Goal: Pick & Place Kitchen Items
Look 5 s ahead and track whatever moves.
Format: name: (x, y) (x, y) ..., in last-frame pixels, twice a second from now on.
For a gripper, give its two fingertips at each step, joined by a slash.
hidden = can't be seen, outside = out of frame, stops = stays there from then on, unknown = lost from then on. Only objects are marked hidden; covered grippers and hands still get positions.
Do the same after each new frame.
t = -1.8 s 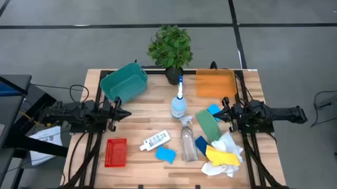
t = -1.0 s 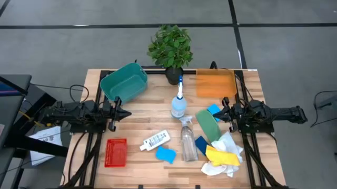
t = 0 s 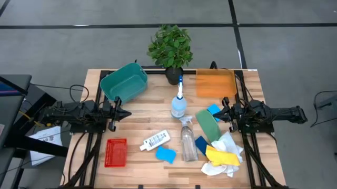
robot's left gripper: (132, 114)/(132, 114) (130, 112)/(130, 112) (116, 108)/(116, 108) (122, 102)/(121, 111) (125, 116)/(121, 130) (120, 128)/(115, 141) (114, 128)/(109, 142) (114, 125)/(111, 138) stops
robot's right gripper: (212, 116)/(212, 115) (216, 109)/(216, 109) (231, 100)/(231, 100) (221, 108)/(220, 101) (222, 128)/(222, 120) (224, 143)/(225, 135) (229, 158)/(233, 150) (229, 162)/(234, 154) (228, 160)/(233, 152) (225, 161)/(229, 153) (224, 161)/(227, 153)

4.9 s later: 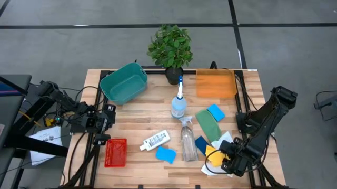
yellow cloth: (222, 157) (222, 157) (218, 159) (206, 154) (192, 144) (179, 139) (178, 137) (178, 135) (178, 134) (178, 134) (174, 134)
robot's left gripper: (114, 125)/(111, 138) (114, 125)/(111, 138) (115, 125)/(111, 139) (130, 133)/(126, 146) (151, 133)/(148, 147) (169, 135)/(166, 148) (182, 131)/(179, 144) (181, 130)/(179, 142) (180, 134)/(179, 137) (179, 135)/(179, 135) (177, 135)/(177, 135)
robot's right gripper: (224, 161)/(227, 153) (225, 159)/(226, 156) (224, 160)/(224, 160) (209, 156)/(209, 156) (194, 145)/(194, 145) (182, 139)/(182, 139) (178, 136)/(178, 136) (181, 136)/(181, 136) (180, 134)/(180, 134) (181, 137)/(181, 134) (191, 142)/(194, 130)

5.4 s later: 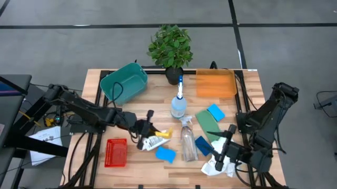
yellow cloth: (161, 134) (142, 111) (133, 91) (128, 80) (130, 81) (131, 81) (130, 82) (128, 87) stops
robot's left gripper: (162, 134)/(162, 134) (145, 107)/(145, 107) (132, 85)/(132, 85) (130, 78)/(130, 78) (132, 78)/(132, 78) (132, 78)/(132, 78) (130, 77)/(131, 78) (127, 72)/(131, 76) (139, 81)/(142, 87) (136, 118)/(132, 123) (126, 125)/(121, 133)

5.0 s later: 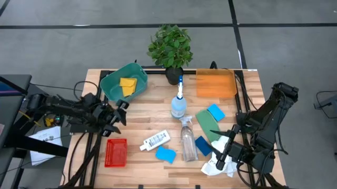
robot's left gripper: (126, 125)/(121, 133) (126, 125)/(122, 134) (130, 118)/(128, 128) (142, 107)/(144, 116) stops
robot's right gripper: (205, 142)/(210, 131) (203, 140)/(208, 129) (201, 143)/(206, 131) (194, 142)/(197, 131) (197, 136)/(201, 128) (205, 131)/(211, 124) (207, 126)/(213, 120) (208, 124)/(212, 117) (209, 124)/(214, 118) (207, 126)/(211, 120) (207, 127)/(212, 121)

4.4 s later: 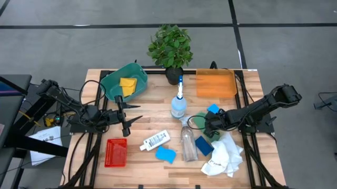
green cloth: (206, 127) (207, 127) (207, 127) (206, 127) (205, 128) (201, 127) (191, 126) (184, 126) (180, 126) stops
robot's left gripper: (141, 107)/(143, 116) (141, 107)/(143, 116) (141, 107)/(143, 116) (141, 107)/(143, 116) (141, 107)/(143, 116) (141, 107)/(143, 116) (141, 109)/(143, 119) (148, 116)/(149, 125) (174, 125)/(174, 134) (184, 125)/(184, 133) (184, 125)/(183, 133)
robot's right gripper: (207, 126)/(211, 120) (207, 127)/(212, 121) (208, 127)/(212, 123) (207, 127)/(208, 126) (206, 125)/(206, 125) (201, 125)/(201, 125) (194, 126)/(194, 126) (185, 127)/(185, 127) (183, 127)/(183, 127) (183, 131)/(183, 131) (184, 131)/(184, 131)

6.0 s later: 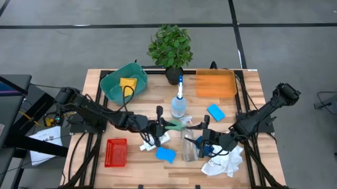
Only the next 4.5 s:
green cloth: (175, 126) (151, 114) (135, 104) (125, 90) (125, 86) (124, 83) (124, 83) (122, 83) (122, 87) (121, 89)
robot's left gripper: (176, 126)/(176, 126) (155, 113)/(155, 113) (140, 101)/(140, 101) (128, 86)/(128, 86) (127, 80)/(127, 80) (126, 77)/(126, 77) (127, 78)/(127, 78) (124, 76)/(124, 77) (122, 75)/(126, 78) (122, 73)/(128, 78)
robot's right gripper: (184, 138)/(186, 128) (185, 138)/(187, 127) (185, 138)/(188, 127) (199, 133)/(202, 123) (202, 133)/(205, 123) (200, 135)/(203, 126) stops

